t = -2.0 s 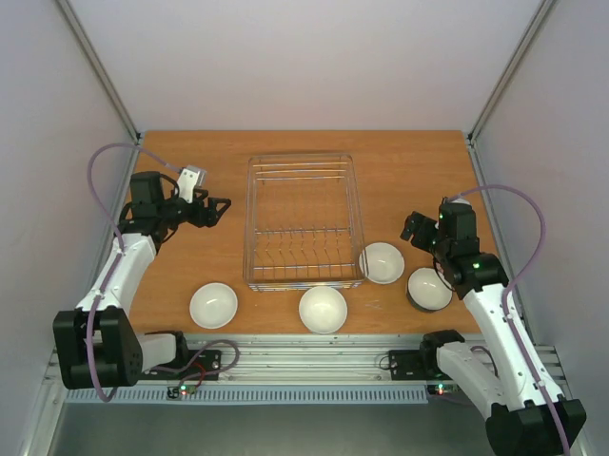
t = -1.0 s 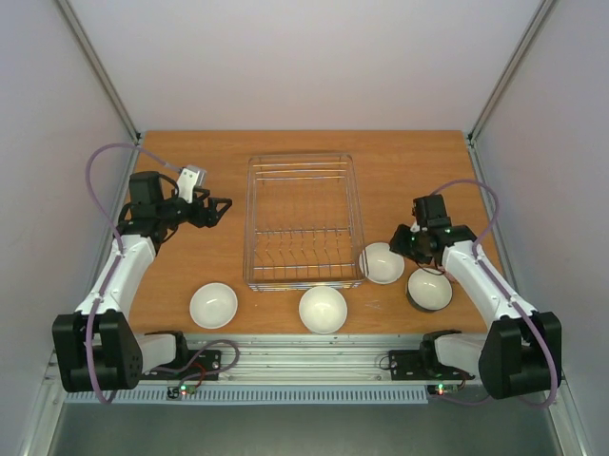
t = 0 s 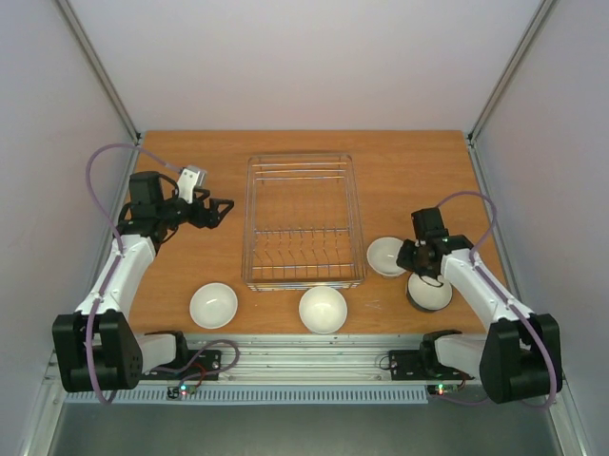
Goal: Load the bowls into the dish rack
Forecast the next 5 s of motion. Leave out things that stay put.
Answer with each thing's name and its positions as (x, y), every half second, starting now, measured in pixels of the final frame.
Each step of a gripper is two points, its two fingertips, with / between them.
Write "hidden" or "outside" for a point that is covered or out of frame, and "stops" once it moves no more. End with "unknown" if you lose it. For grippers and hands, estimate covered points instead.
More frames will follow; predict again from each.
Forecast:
white bowl with flower print: (388, 256) (403, 213) (335, 229) (301, 231) (299, 226) (299, 225) (297, 224) (295, 233) (290, 226) (272, 210) (252, 205)
robot's left gripper: (210, 191)/(233, 203) (223, 194)/(240, 210) (244, 198)/(249, 212) (277, 209)/(278, 215) (292, 226)/(295, 230) (298, 231)/(293, 232) (291, 236)/(287, 237) (287, 237)/(286, 239) (287, 234)/(298, 243) (258, 216)/(279, 225) (238, 217)/(261, 227)
robot's right gripper: (405, 252)/(406, 252) (422, 209)/(423, 209) (343, 218)/(344, 217) (311, 222)/(312, 221) (311, 215)/(312, 215) (311, 212)/(312, 212) (311, 211)/(312, 210) (304, 212)/(310, 208) (300, 213)/(318, 201) (338, 213)/(361, 202) (345, 219)/(362, 211)

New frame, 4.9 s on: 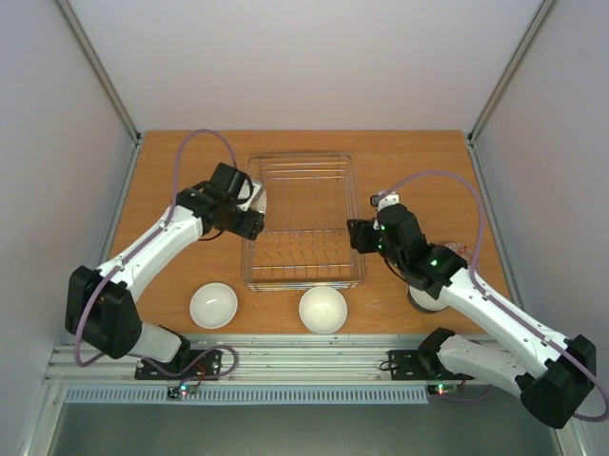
wire dish rack: (303, 221) (303, 221) (303, 221) (303, 221) (297, 216) (298, 207) (298, 206) (297, 206) (292, 208) (281, 213) (276, 215)
white bowl with flower print: (252, 205) (250, 205) (251, 200) (250, 200) (248, 206) (249, 211) (249, 211) (248, 212) (247, 213) (244, 213) (232, 207)
robot's left gripper: (239, 216)/(262, 226) (236, 216)/(259, 227) (238, 206)/(261, 217) (236, 202)/(259, 214) (234, 210)/(257, 222) (234, 218)/(257, 230) (234, 218)/(257, 231) (232, 219)/(255, 231) (232, 220)/(254, 232) (231, 220)/(253, 232) (212, 212)/(236, 225)
robot's right gripper: (345, 218)/(366, 209) (356, 226)/(356, 226) (372, 244)/(372, 244) (365, 270)/(365, 270) (344, 278)/(344, 278) (319, 262)/(319, 262) (353, 258)/(353, 258) (362, 247)/(362, 247) (351, 238)/(351, 238) (325, 246)/(325, 246) (320, 245)/(320, 245)

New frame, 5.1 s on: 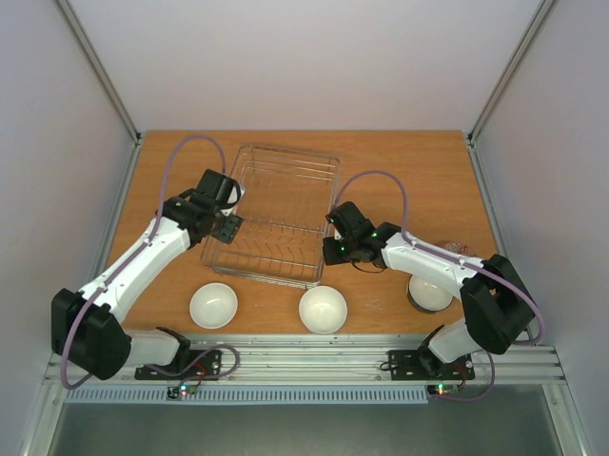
white bowl with flower print: (227, 205) (230, 208) (236, 209) (239, 209) (240, 209) (240, 220) (243, 232) stops
robot's left gripper: (209, 212)/(233, 225) (211, 215)/(234, 230) (214, 219)/(236, 234) (217, 219)/(239, 234) (217, 219)/(237, 235) (214, 224)/(234, 241) (211, 238)/(236, 263) (216, 230)/(243, 255) (240, 237)/(262, 265) (245, 240)/(265, 269) (247, 245)/(266, 273)
robot's right gripper: (320, 245)/(320, 245) (320, 245)/(320, 245) (320, 244)/(320, 244) (320, 245)/(320, 245) (320, 244)/(320, 244) (321, 245)/(321, 245) (321, 245)/(321, 245) (333, 239)/(334, 239) (341, 290)/(350, 285) (335, 297)/(344, 292) (335, 301)/(336, 301)

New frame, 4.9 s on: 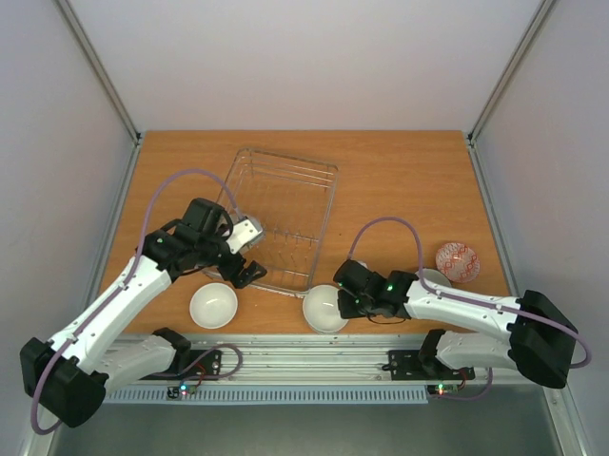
plain white bowl: (326, 309) (348, 292) (317, 271) (293, 261) (287, 260) (284, 261) (282, 262) (281, 262) (278, 262) (273, 260) (266, 247)
robot's left gripper: (247, 244)/(266, 272) (250, 248)/(268, 276) (256, 239)/(273, 267) (266, 239)/(275, 266) (261, 243)/(271, 268) (262, 246)/(272, 271) (261, 247)/(271, 272) (260, 253)/(270, 277) (261, 257)/(270, 280) (258, 259)/(265, 273) (245, 242)/(260, 258)
robot's right gripper: (335, 301)/(336, 300) (358, 287)/(359, 287) (329, 257)/(330, 256) (298, 241)/(299, 240) (297, 242)/(298, 241) (291, 243)/(291, 241) (288, 243)/(288, 242) (291, 241)/(291, 240) (287, 241)/(288, 240) (285, 241)/(286, 239) (297, 237)/(318, 213)

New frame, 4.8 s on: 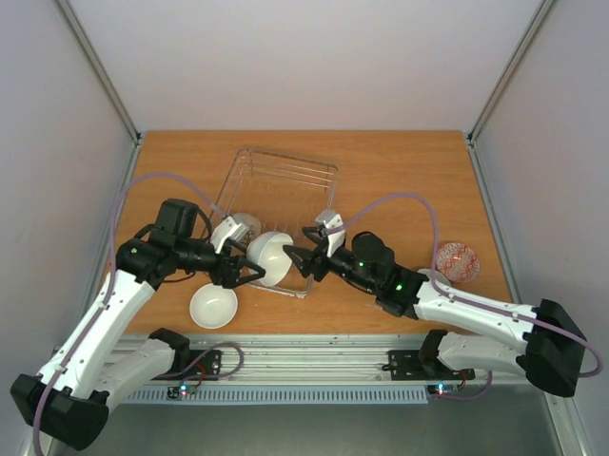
white bowl with flower print: (242, 232) hidden hidden hidden (242, 232) (238, 233) (233, 234) stops
plain white bowl: (270, 258) (257, 224) (262, 223) (269, 224) (270, 227) (271, 231) (274, 235) (276, 242) (274, 248) stops
robot's left gripper: (253, 255)/(264, 271) (244, 223)/(264, 239) (249, 224)/(269, 242) (256, 223)/(275, 243) (258, 224)/(276, 244) (257, 228)/(274, 249) (259, 233)/(274, 255) (259, 236)/(274, 259) (259, 246)/(277, 278) (248, 237)/(270, 269) (246, 239)/(269, 269)
robot's right gripper: (284, 246)/(300, 222) (319, 229)/(343, 210) (329, 233)/(354, 218) (329, 235)/(354, 220) (329, 235)/(354, 220) (329, 235)/(354, 220) (331, 235)/(357, 220) (329, 236)/(355, 221) (329, 237)/(354, 222) (364, 239)/(386, 235) (404, 260)/(422, 264)

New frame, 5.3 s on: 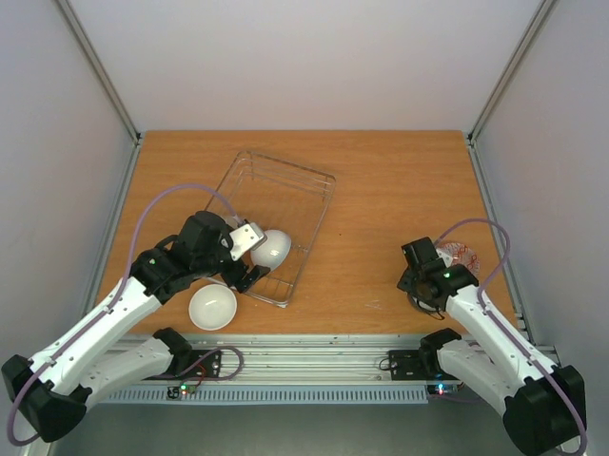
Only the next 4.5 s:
dark teal bowl with white inside: (429, 290) (429, 290) (428, 289) (424, 288) (416, 286) (367, 239) (332, 211) (309, 223) (303, 225) (299, 227)
robot's left gripper: (247, 239)/(269, 269) (247, 240)/(269, 271) (248, 240)/(269, 271) (247, 240)/(268, 271) (247, 240)/(268, 272) (255, 227)/(277, 257) (266, 199)/(288, 231) (275, 198)/(297, 211) (282, 214)/(300, 221) (282, 223)/(298, 229)
robot's right gripper: (401, 272)/(420, 277) (422, 277)/(444, 287) (437, 288)/(457, 301) (426, 295)/(432, 298) (424, 292)/(426, 293) (379, 238)/(381, 239) (343, 206)/(344, 206) (318, 217)/(318, 217) (313, 217)/(314, 216) (309, 217)/(310, 217)

